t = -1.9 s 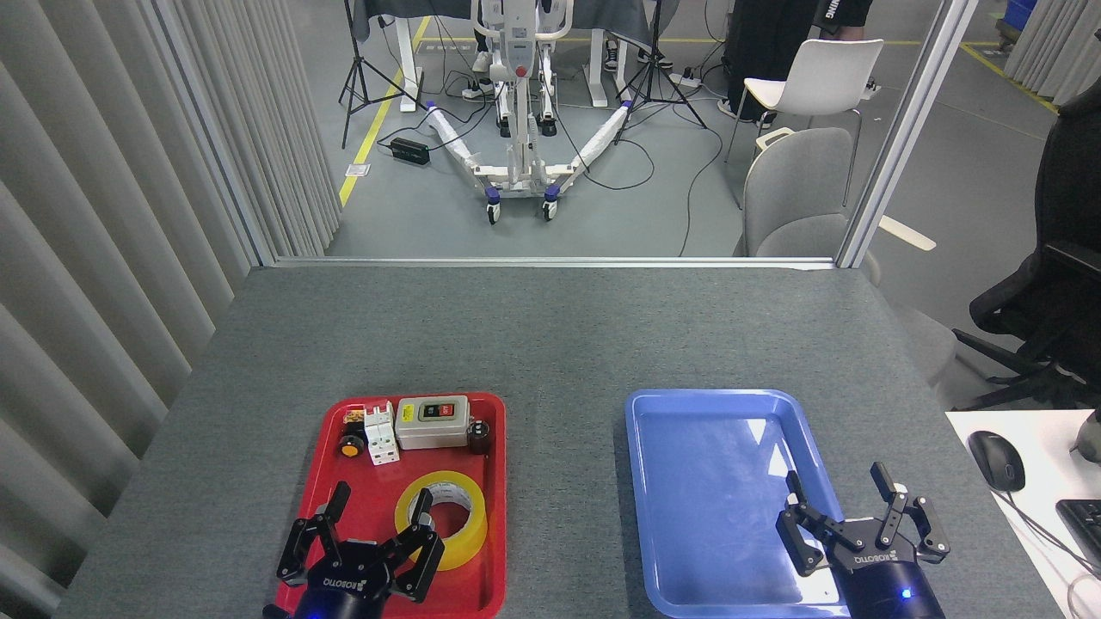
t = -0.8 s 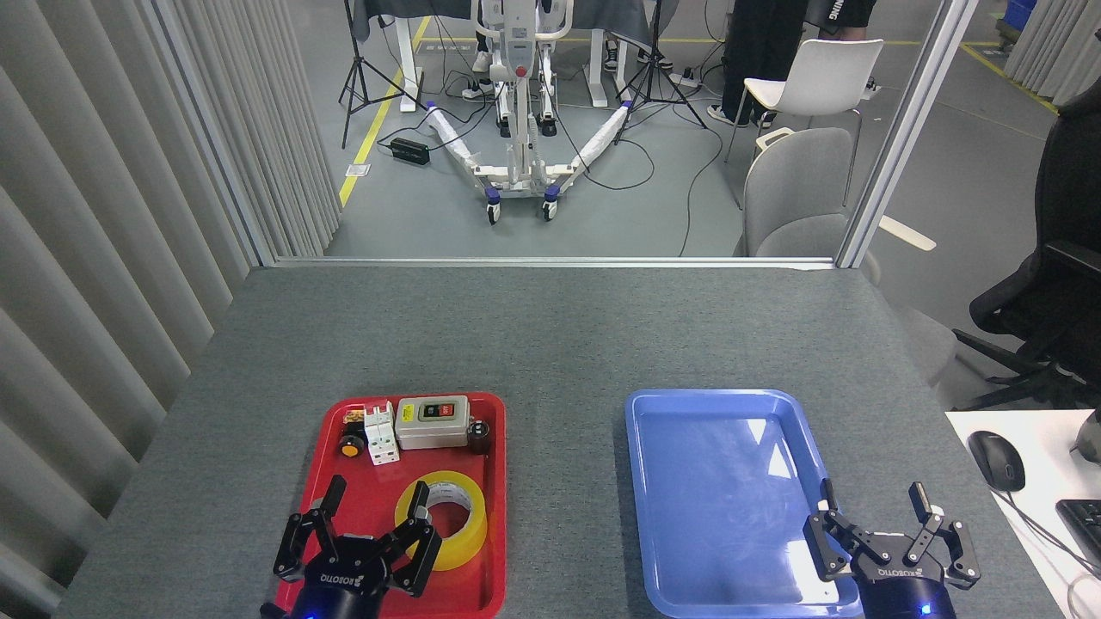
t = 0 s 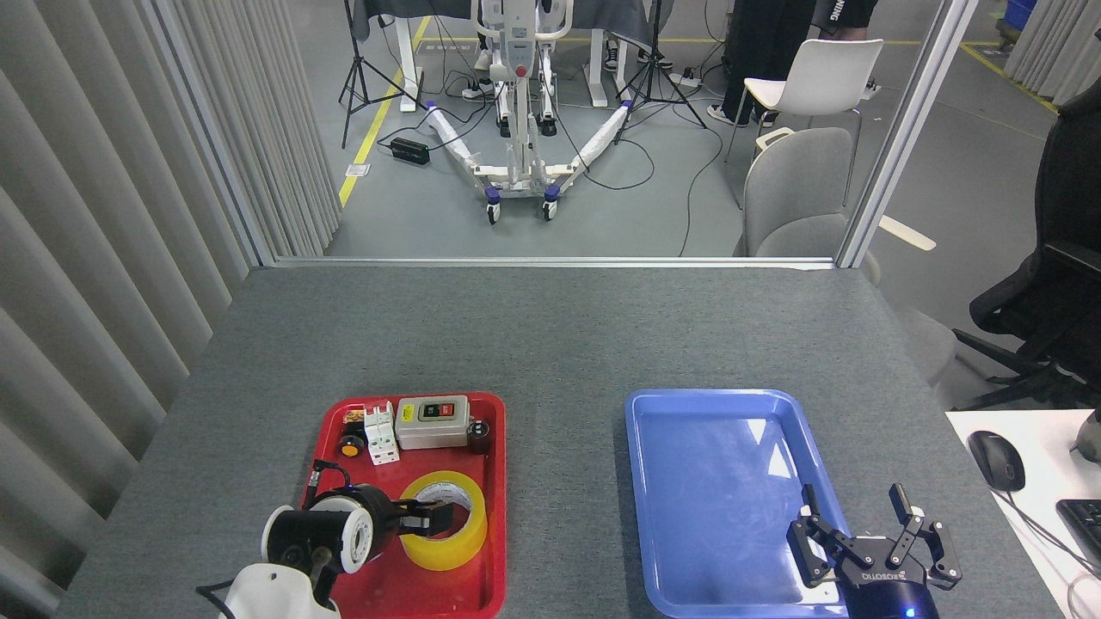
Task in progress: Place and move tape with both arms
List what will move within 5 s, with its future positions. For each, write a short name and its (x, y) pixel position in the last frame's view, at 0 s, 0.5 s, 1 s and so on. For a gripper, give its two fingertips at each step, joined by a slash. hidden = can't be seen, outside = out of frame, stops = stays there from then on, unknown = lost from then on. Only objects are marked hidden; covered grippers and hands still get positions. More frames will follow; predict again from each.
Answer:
yellow tape roll: (442, 521) (442, 521) (442, 521) (438, 516) (460, 494) (526, 491) (563, 514) (566, 521) (560, 520) (552, 518) (549, 518)
robot's left gripper: (364, 501)/(434, 500) (370, 518)/(440, 516) (380, 516)/(443, 513) (410, 514)/(410, 514) (399, 494)/(399, 494) (522, 490)/(522, 490) (572, 539)/(572, 539) (570, 538)/(570, 538) (563, 536)/(563, 536) (555, 533)/(555, 533) (552, 533)/(552, 533)
robot's right gripper: (891, 486)/(809, 487) (891, 488)/(809, 490) (878, 488)/(796, 492) (866, 487)/(786, 494) (862, 482)/(780, 488) (852, 469)/(773, 483) (785, 474)/(752, 521) (694, 510)/(667, 551) (651, 465)/(630, 508) (593, 460)/(568, 505) (559, 464)/(542, 491)

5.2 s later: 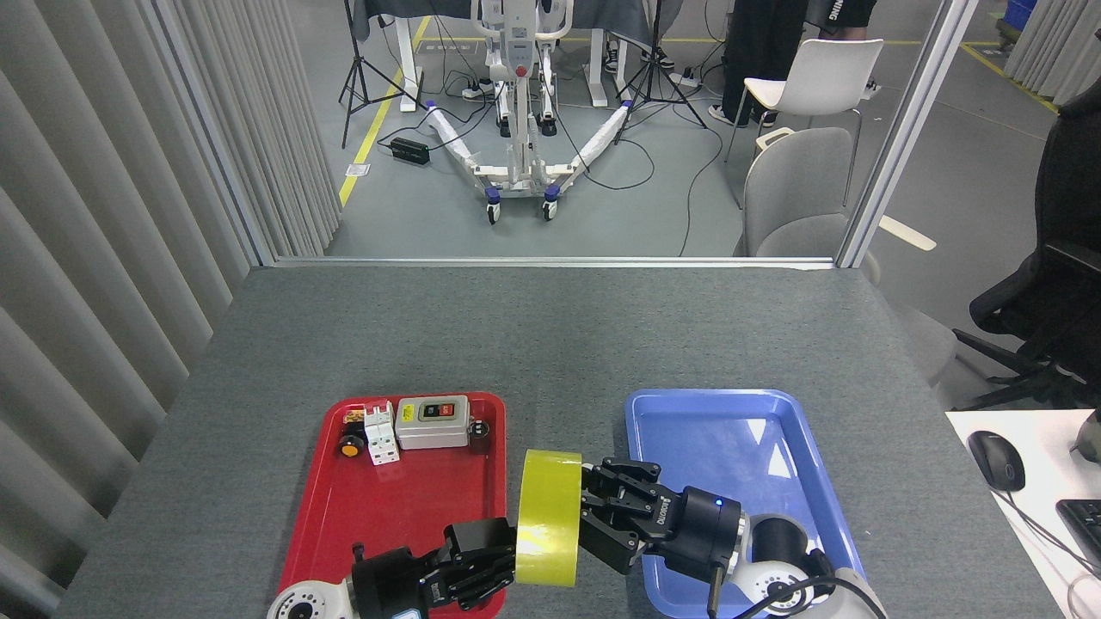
yellow tape roll: (549, 518) (542, 518) (535, 521) (536, 520) (628, 487) (733, 455) (770, 469) (746, 481) (740, 473) (735, 481) (731, 490)
robot's left gripper: (552, 534)/(552, 534) (547, 531)/(547, 531) (529, 551)/(531, 508) (523, 544)/(524, 503) (409, 463)/(433, 432) (371, 424)/(450, 438) (376, 441)/(450, 452) (372, 441)/(444, 452) (365, 439)/(438, 448) (364, 432)/(437, 442) (340, 432)/(414, 438)
robot's right gripper: (554, 467)/(540, 490) (549, 473)/(539, 489) (549, 475)/(539, 491) (548, 475)/(539, 490) (635, 450)/(625, 461) (766, 447)/(752, 447) (819, 463)/(805, 462) (784, 487)/(770, 485) (781, 478)/(759, 474) (779, 483)/(754, 479) (785, 475)/(743, 469)

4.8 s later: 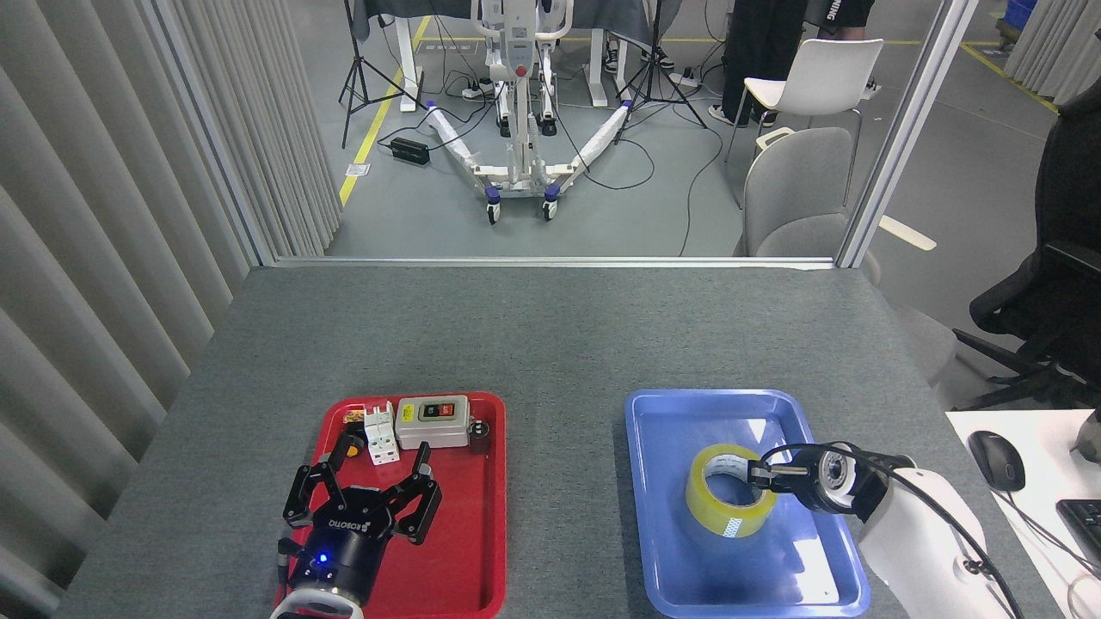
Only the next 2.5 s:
robot's left gripper: (349, 432)/(422, 439) (326, 431)/(400, 435) (323, 430)/(397, 433) (314, 431)/(390, 434) (305, 424)/(381, 427) (303, 423)/(379, 426)
robot's right gripper: (778, 484)/(751, 479) (823, 453)/(766, 445) (903, 408)/(825, 412) (887, 460)/(807, 460) (902, 468)/(820, 472) (896, 468)/(815, 473)

